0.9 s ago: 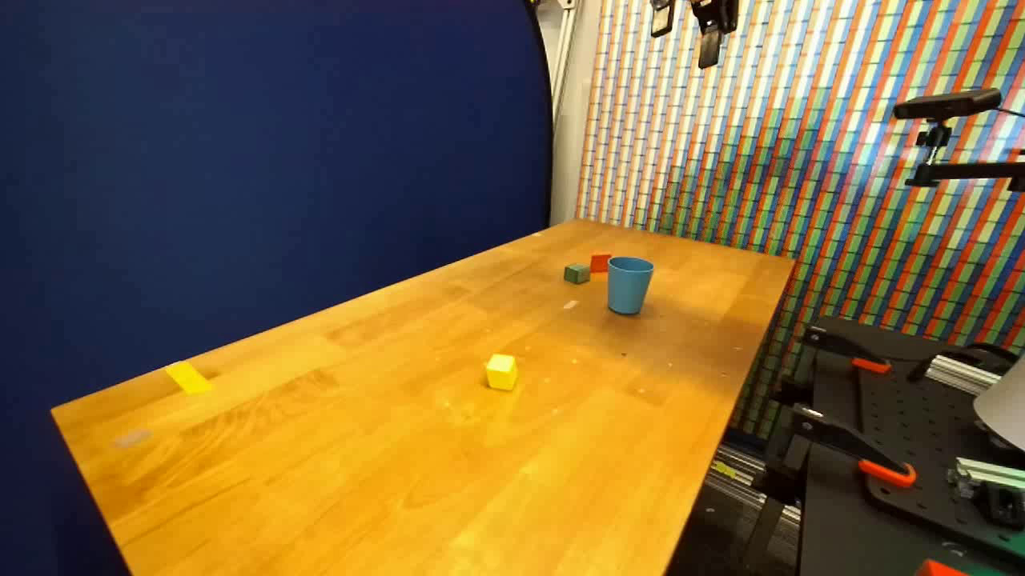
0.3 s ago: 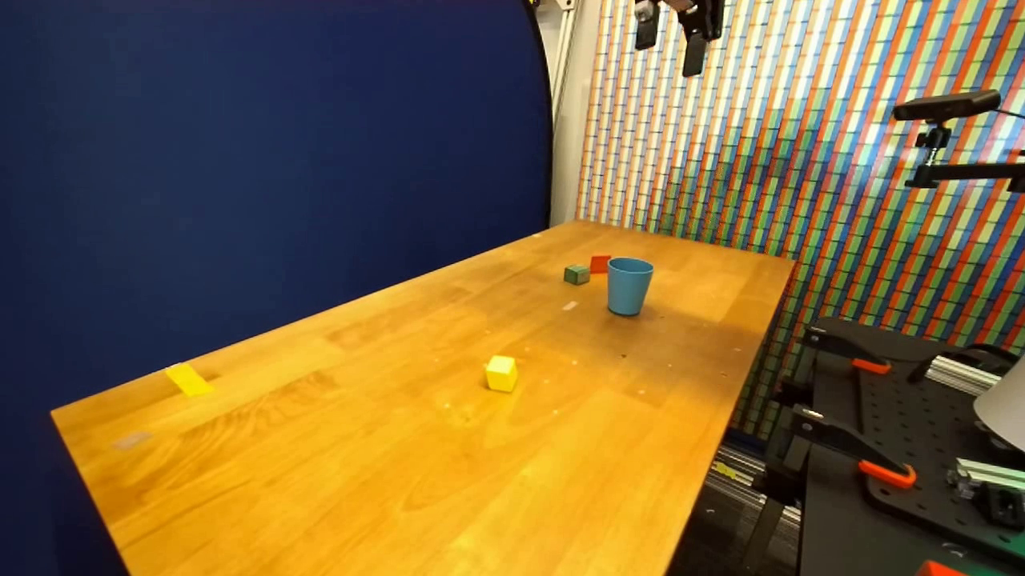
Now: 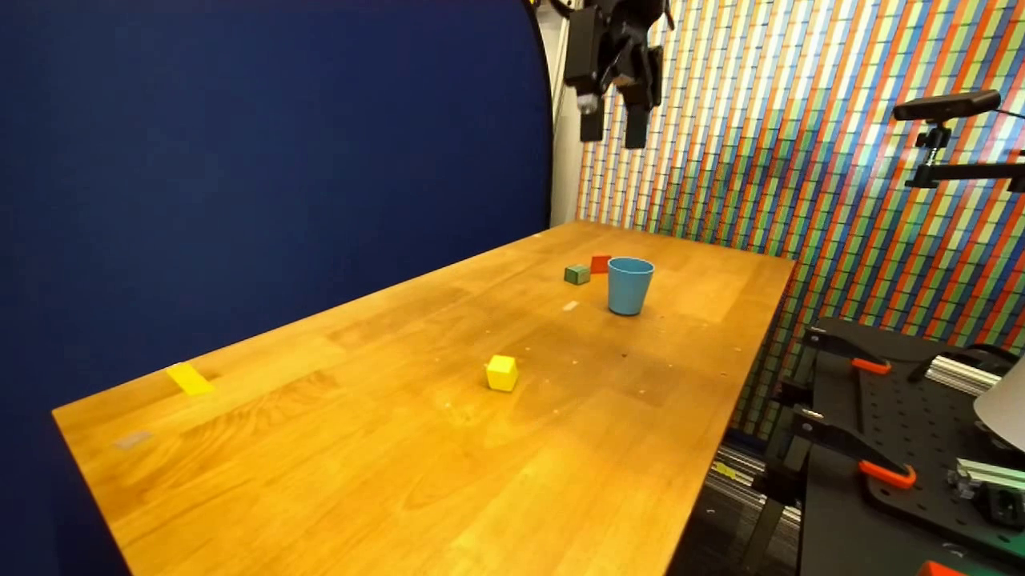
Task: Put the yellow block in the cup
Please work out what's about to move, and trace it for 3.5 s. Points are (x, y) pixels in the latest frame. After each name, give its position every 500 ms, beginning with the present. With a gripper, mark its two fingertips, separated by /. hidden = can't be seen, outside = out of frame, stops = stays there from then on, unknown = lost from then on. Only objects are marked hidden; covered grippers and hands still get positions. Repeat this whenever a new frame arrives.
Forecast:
yellow block: (501, 373) (501, 373) (501, 373) (501, 373) (499, 358) (540, 253) (623, 217) (645, 224)
black robot gripper: (591, 139)/(634, 147) (530, 276)/(569, 255) (505, 346)/(537, 318) (499, 382)/(522, 358) (494, 375)/(509, 360) (533, 267)/(549, 256) (614, 230)/(632, 223) (636, 237)/(655, 230)

